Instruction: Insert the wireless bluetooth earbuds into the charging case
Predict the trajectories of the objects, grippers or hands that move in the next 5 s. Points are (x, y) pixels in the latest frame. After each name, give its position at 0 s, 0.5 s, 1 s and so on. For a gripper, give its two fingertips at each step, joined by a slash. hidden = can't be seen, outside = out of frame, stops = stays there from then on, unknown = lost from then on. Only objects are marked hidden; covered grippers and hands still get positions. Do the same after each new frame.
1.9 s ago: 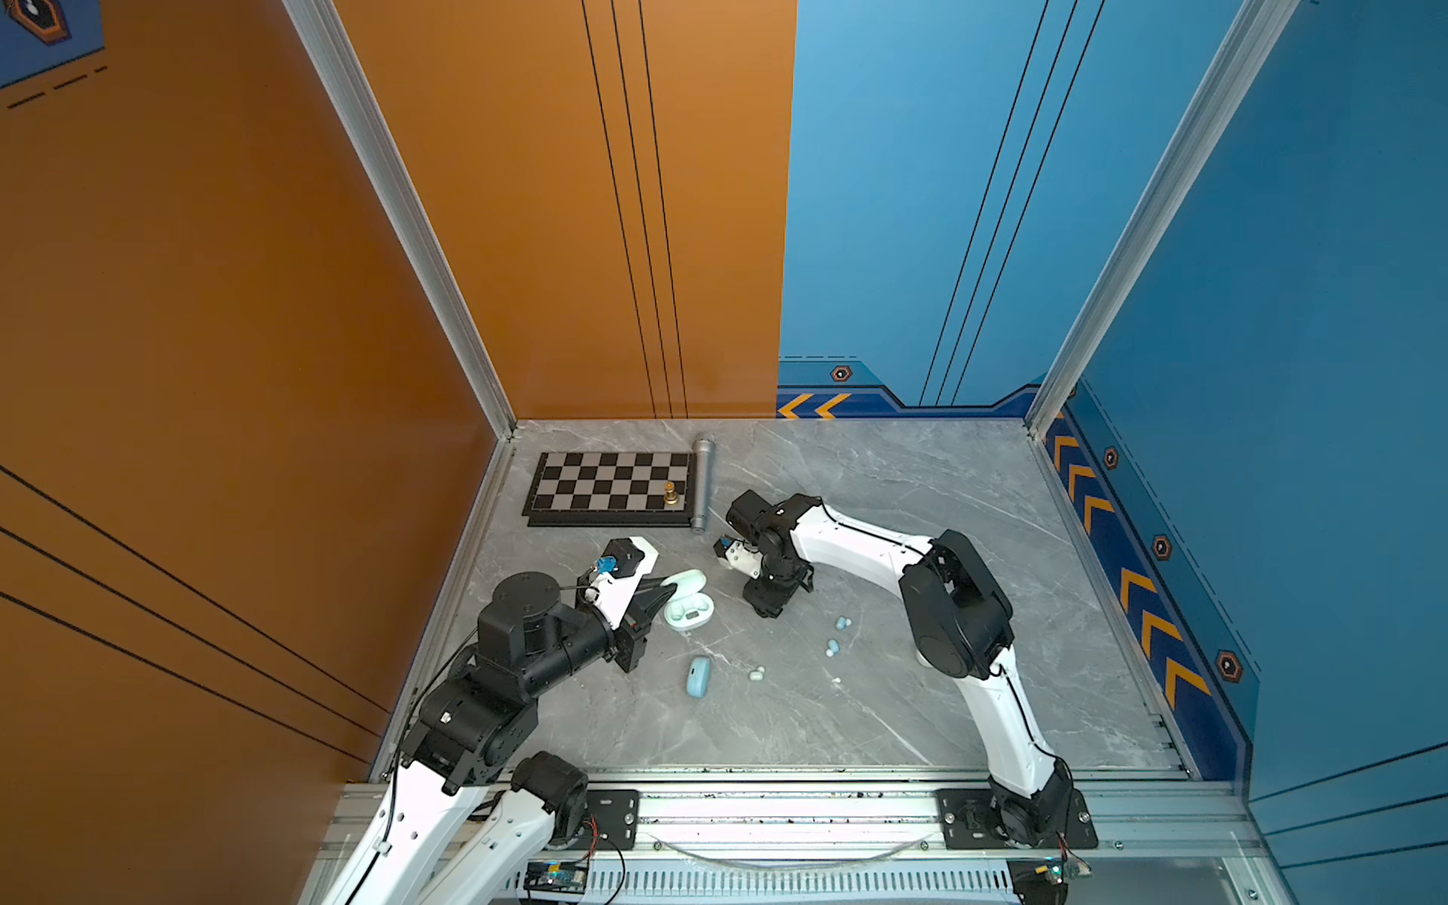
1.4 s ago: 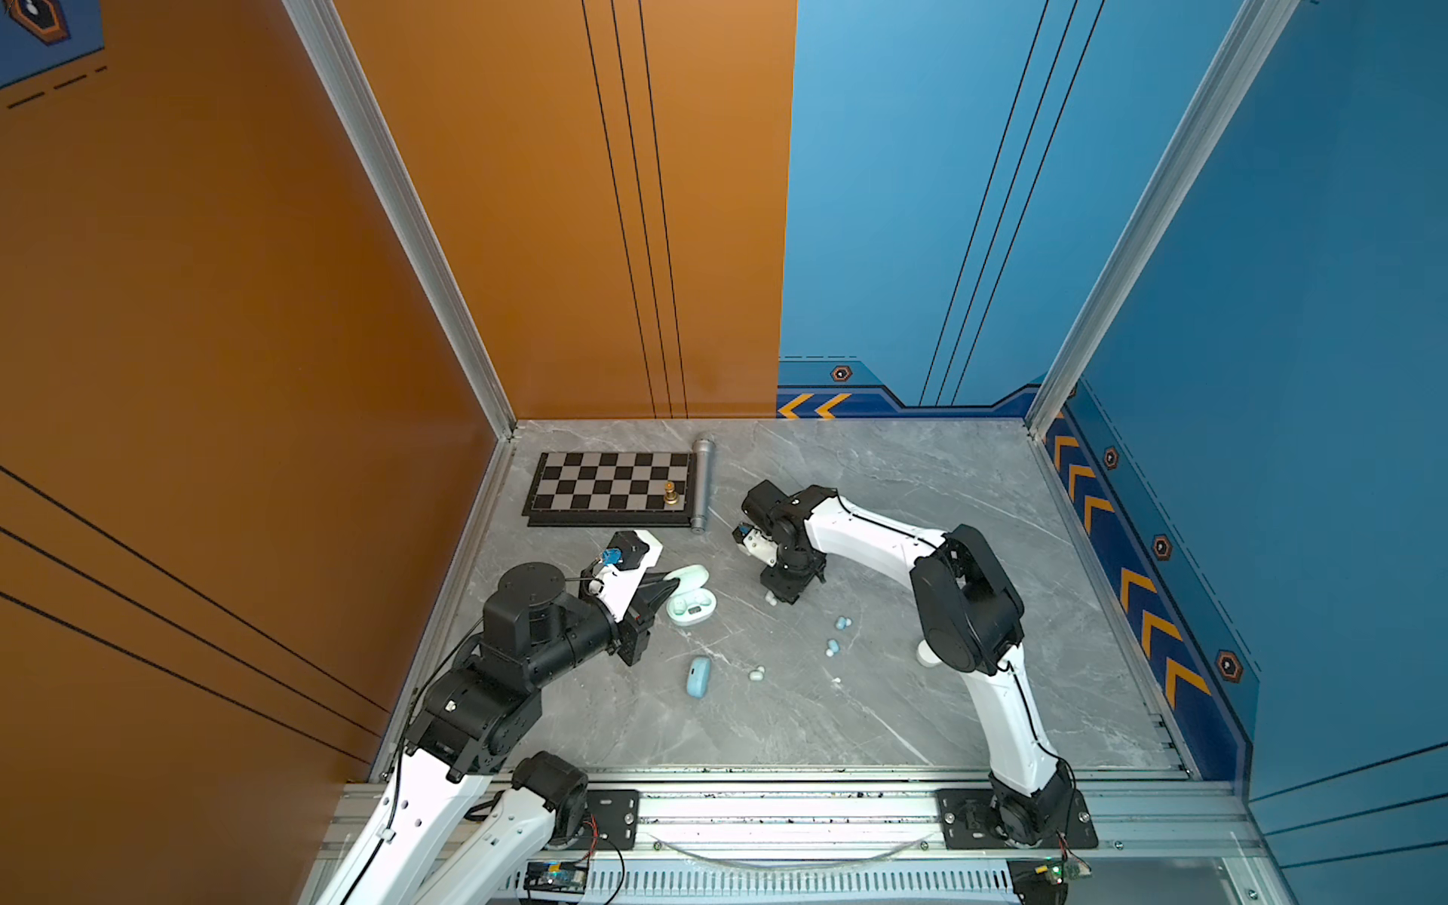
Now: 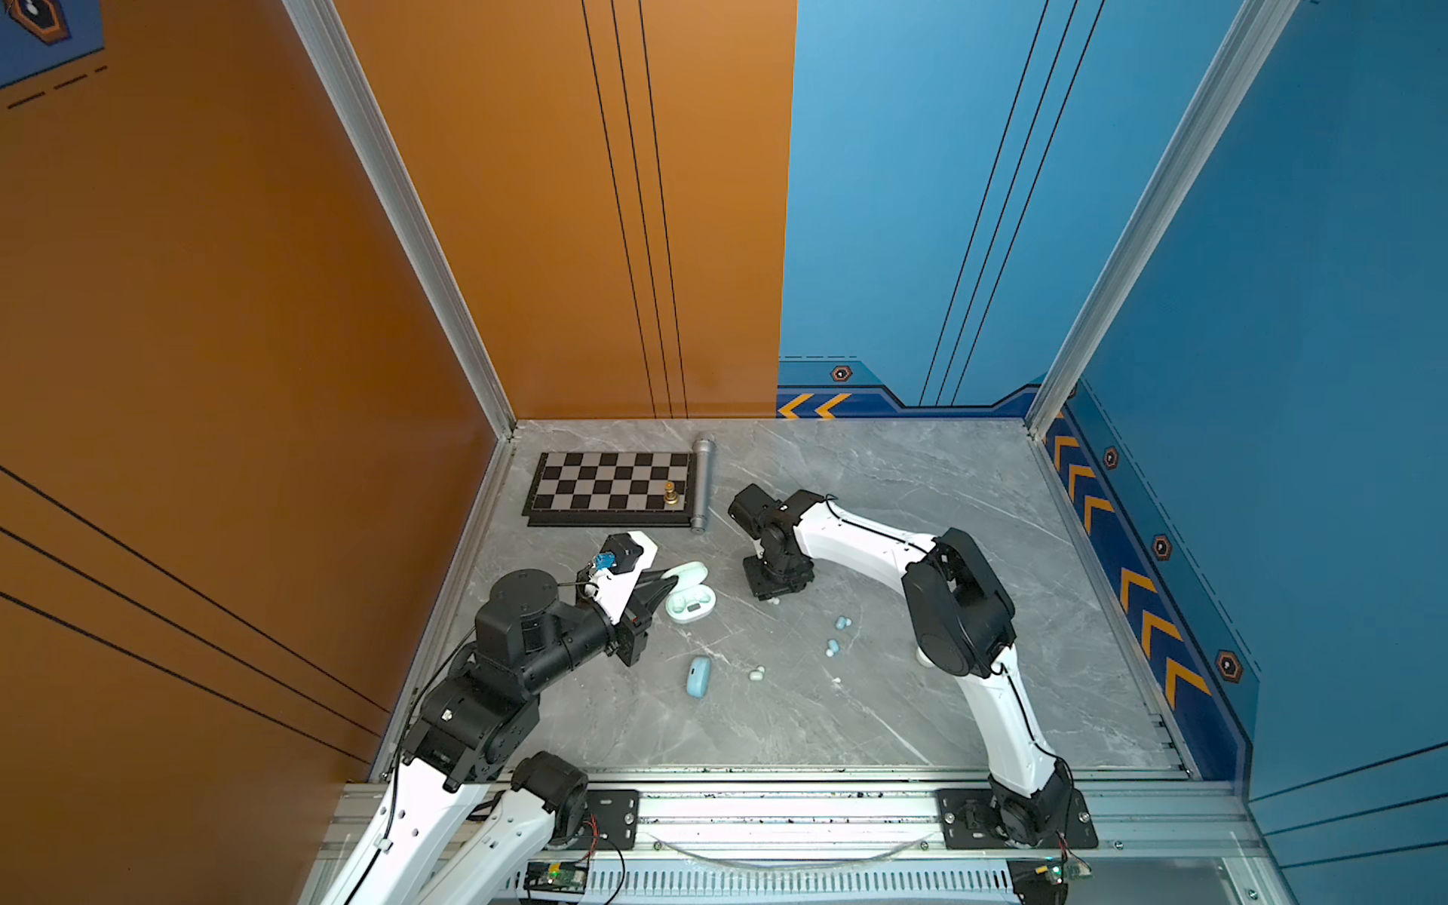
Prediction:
mint green earbud: (774, 600) (771, 604) (774, 638) hidden hidden hidden (793, 617) (794, 620) (780, 626) (763, 638) (763, 639)
robot's right gripper: (762, 595)/(780, 590) (765, 592)/(770, 591) (766, 584)/(777, 581) (769, 602)/(788, 598) (758, 654)/(779, 647) (777, 641)/(796, 635) (815, 608)/(834, 604) (800, 609)/(819, 616) (782, 605)/(799, 615) (775, 615)/(794, 624) (770, 620)/(794, 622)

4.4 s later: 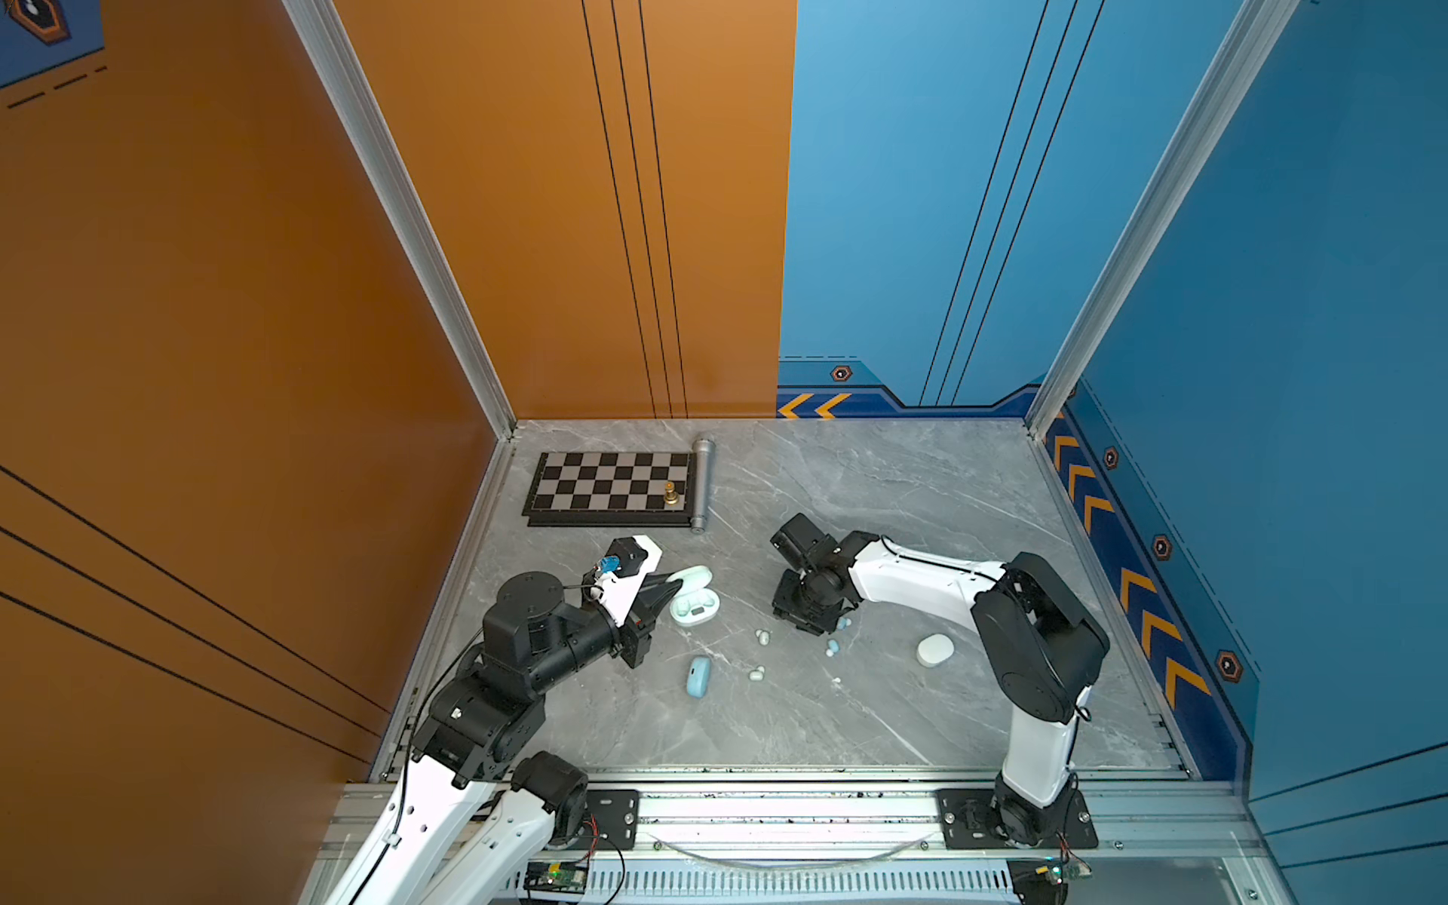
mint green earbud: (763, 638) (763, 639) (764, 640) (765, 640) (770, 639) (791, 637) (808, 636) (808, 636) (808, 636) hidden hidden
robot's right gripper: (778, 616)/(797, 625) (770, 614)/(793, 618) (758, 640)/(781, 634) (752, 637)/(769, 624) (762, 639)/(768, 633) (804, 629)/(812, 630) (803, 608)/(818, 617) (773, 611)/(790, 600) (788, 637)/(802, 621) (795, 647)/(807, 631) (800, 643)/(805, 637)

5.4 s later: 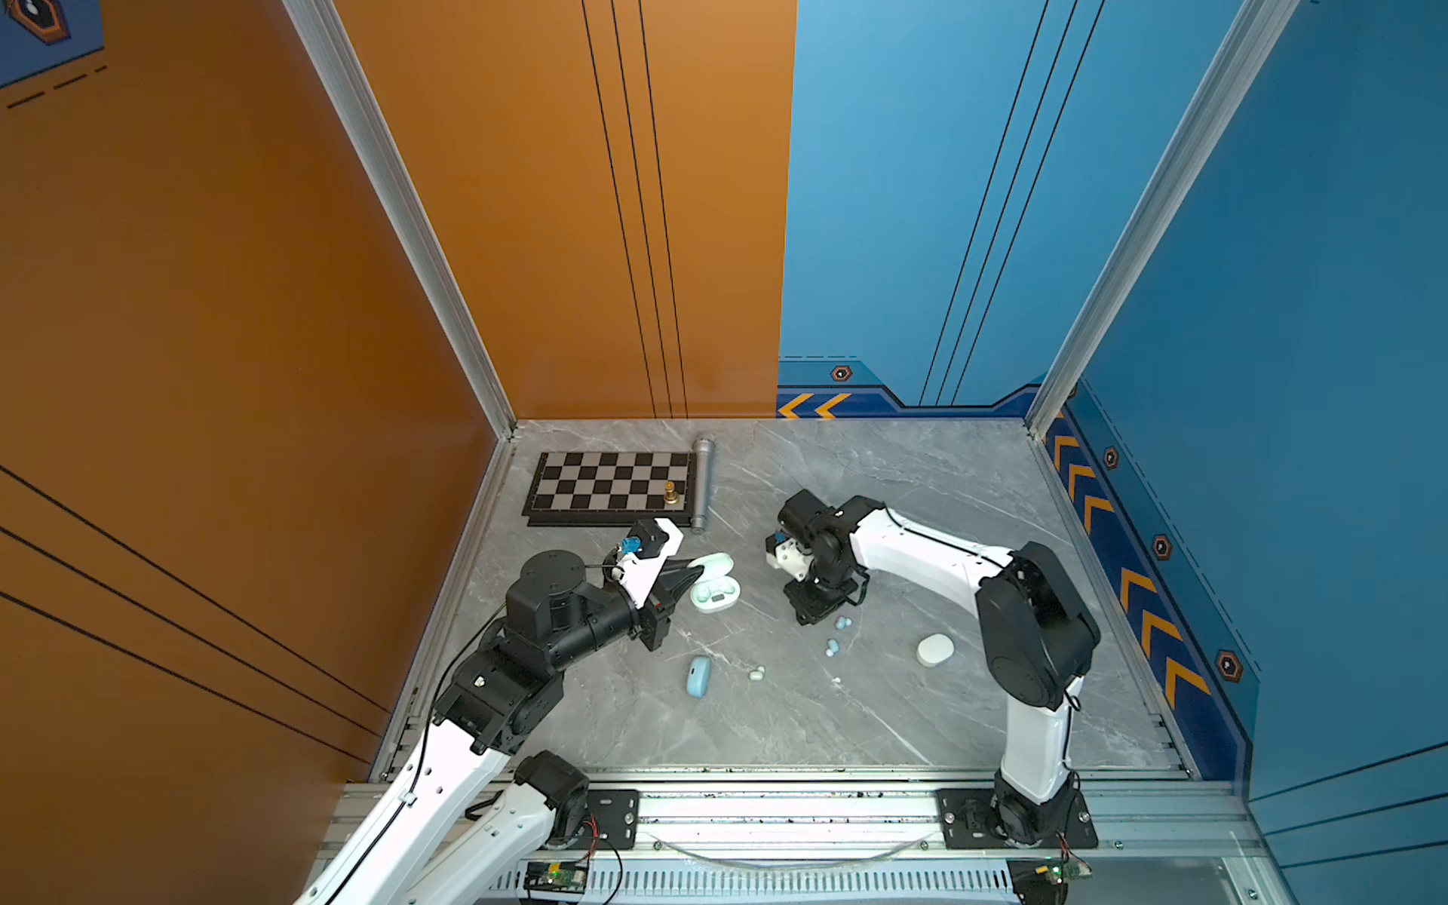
mint green charging case: (713, 584) (752, 560) (769, 549) (774, 541) (773, 542) (772, 545) (769, 541) (765, 534) (742, 522) (700, 521) (674, 538)
mint green earbud: hidden hidden (811, 534) (791, 539) (784, 543) (781, 549) (778, 547) (774, 541) (752, 528) (712, 525) (688, 543)
robot's left gripper: (699, 565)/(702, 569) (740, 538)/(743, 542) (757, 530)/(761, 534) (761, 522)/(764, 526) (761, 524)/(764, 528) (760, 527)/(763, 531) (761, 526)/(764, 530) (751, 515)/(755, 519) (728, 496)/(732, 500) (671, 512)/(676, 515) (654, 529)/(659, 531)
robot's right gripper: (802, 620)/(808, 617) (820, 534)/(825, 535) (807, 522)/(809, 524) (792, 534)/(795, 535) (781, 537)/(784, 538) (780, 541)/(787, 542) (800, 503)/(809, 504) (803, 509)/(814, 507) (798, 553)/(813, 547) (768, 706)/(776, 684) (751, 692)/(755, 668)

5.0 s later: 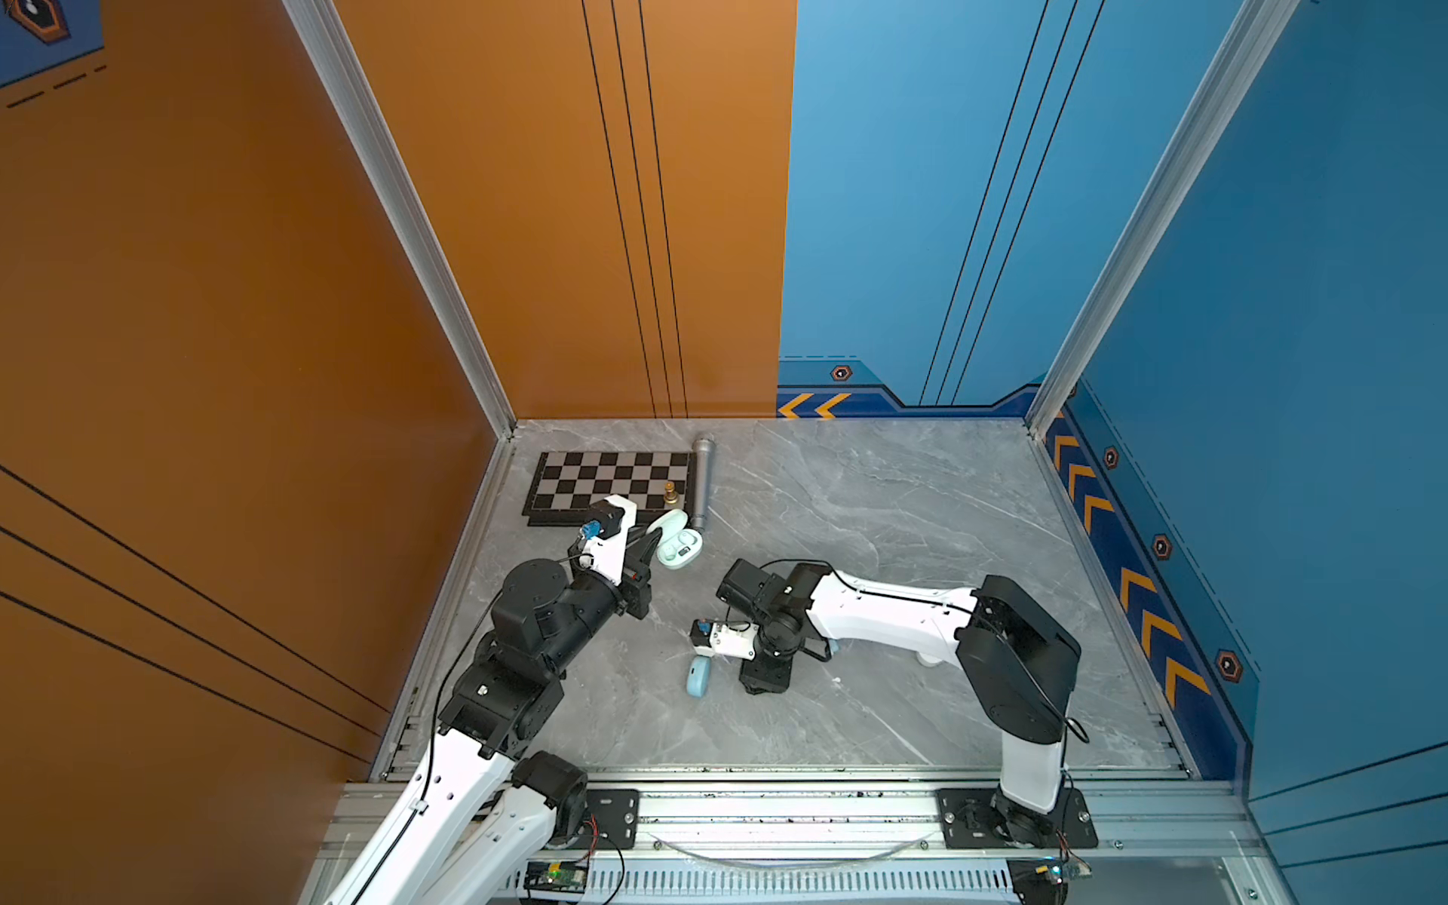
mint green charging case: (674, 538) (674, 536) (679, 534) (705, 513) (745, 505) (767, 512) (764, 507) (763, 505) (770, 511) (791, 542) (784, 568)
mint green earbud: (688, 543) (685, 541) (690, 538) (716, 518) (757, 510) (778, 523) hidden hidden (779, 519) (800, 548) (793, 572)
mint green earbud: hidden hidden hidden hidden (772, 554) (756, 509) (758, 516) (758, 518) (763, 524) (785, 548) hidden
robot's left gripper: (654, 529)/(659, 531) (652, 527)/(657, 529) (658, 525)/(663, 527) (686, 506)/(691, 508) (733, 492)/(737, 495) (752, 498)/(756, 501) (753, 491)/(757, 495) (753, 492)/(757, 495) (746, 490)/(750, 493) (782, 530)/(786, 534) (766, 554)/(770, 556)
robot's right gripper: (751, 692)/(755, 668) (748, 687)/(751, 669) (752, 678)/(753, 671) (761, 608)/(764, 604) (765, 540)/(768, 539) (756, 498)/(758, 498) (752, 510)/(755, 509) (751, 508)/(757, 507) (757, 484)/(764, 481) (871, 468)/(882, 476) (875, 526)/(888, 538)

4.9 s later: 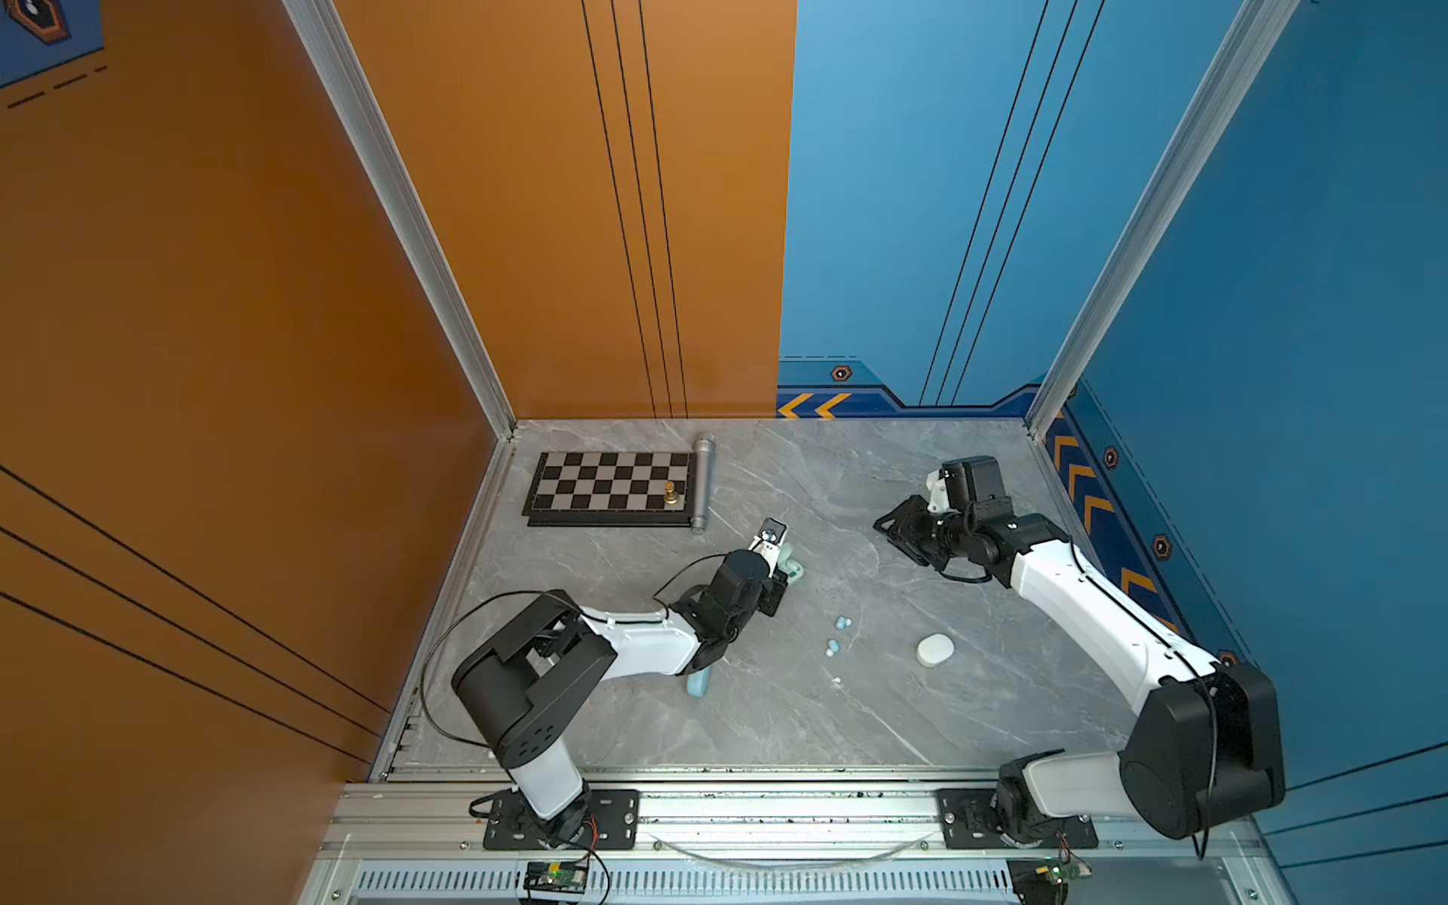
robot's left gripper: (772, 554)/(776, 556) (764, 565)/(768, 567) (745, 548)/(786, 563) (634, 549)/(694, 557) (626, 590)/(684, 593) (621, 595)/(678, 595) (599, 599)/(657, 592) (585, 605)/(644, 597) stops
robot's right gripper: (876, 525)/(889, 537) (873, 525)/(887, 538) (866, 522)/(891, 537) (787, 539)/(832, 539) (771, 562)/(814, 555) (772, 589)/(812, 578) (700, 677)/(733, 654) (733, 710)/(730, 665) (712, 692)/(695, 649) (705, 690)/(692, 659) (702, 686)/(696, 671)

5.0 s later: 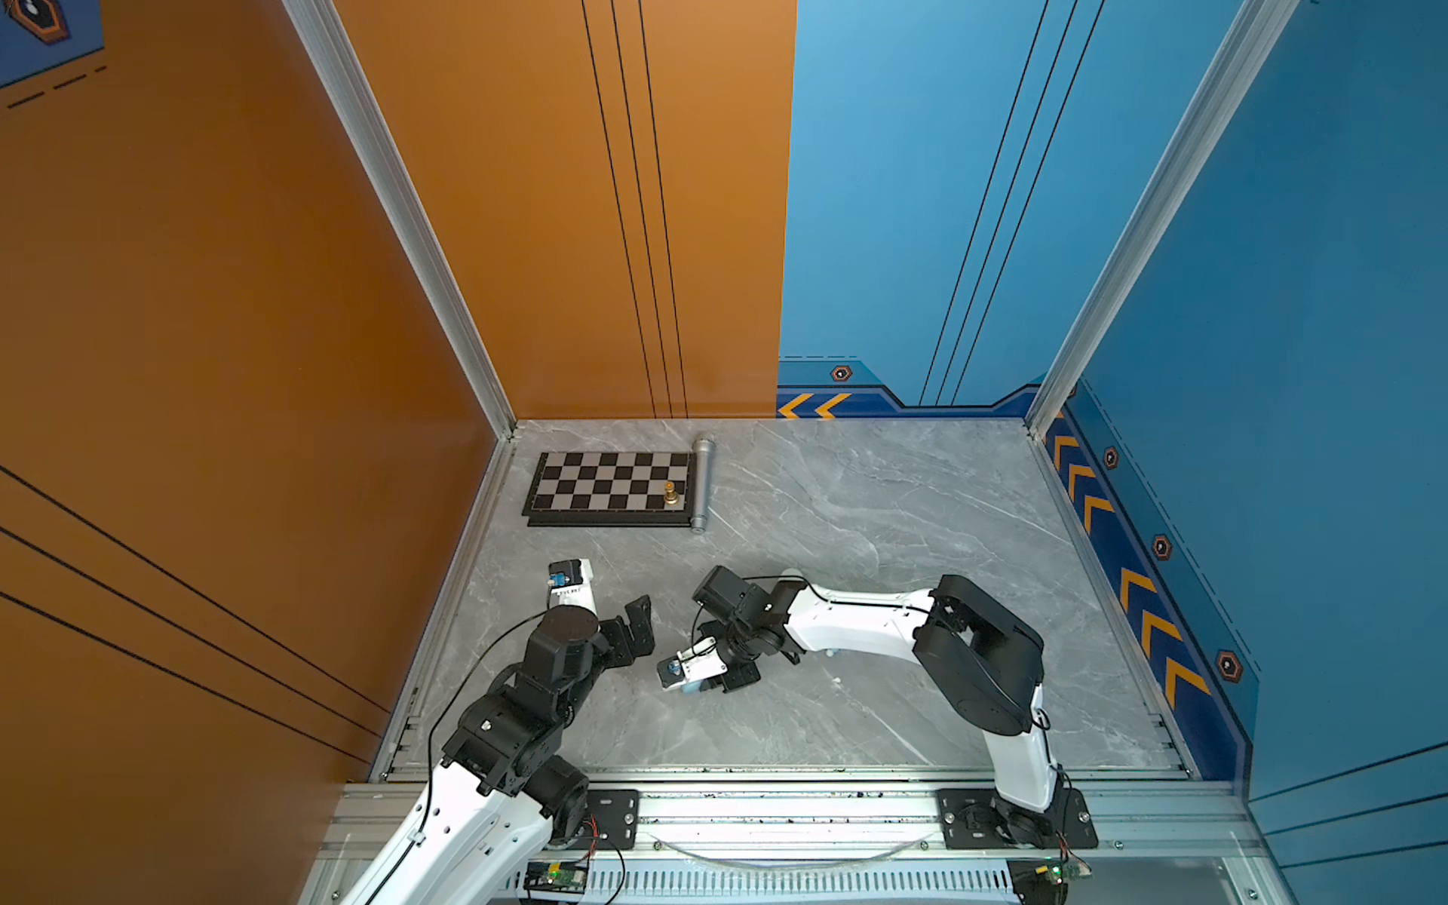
light blue charging case: (695, 674) (720, 622) (778, 584) (785, 586) (786, 585) (787, 584) (773, 556) stops
robot's left gripper: (588, 610)/(647, 601) (605, 589)/(664, 592) (727, 558)/(758, 602) (771, 580)/(782, 611) (777, 587)/(784, 604) (779, 586)/(784, 597) (752, 549)/(761, 552) (749, 560)/(758, 557) stops
robot's right gripper: (702, 686)/(696, 671) (722, 635)/(722, 620) (784, 596)/(784, 588) (787, 601)/(786, 592) (787, 606)/(785, 596) (787, 605)/(787, 584) (810, 607)/(821, 553) (779, 583)/(793, 532) (764, 586)/(774, 546) (757, 570)/(764, 543) (757, 570)/(764, 545)

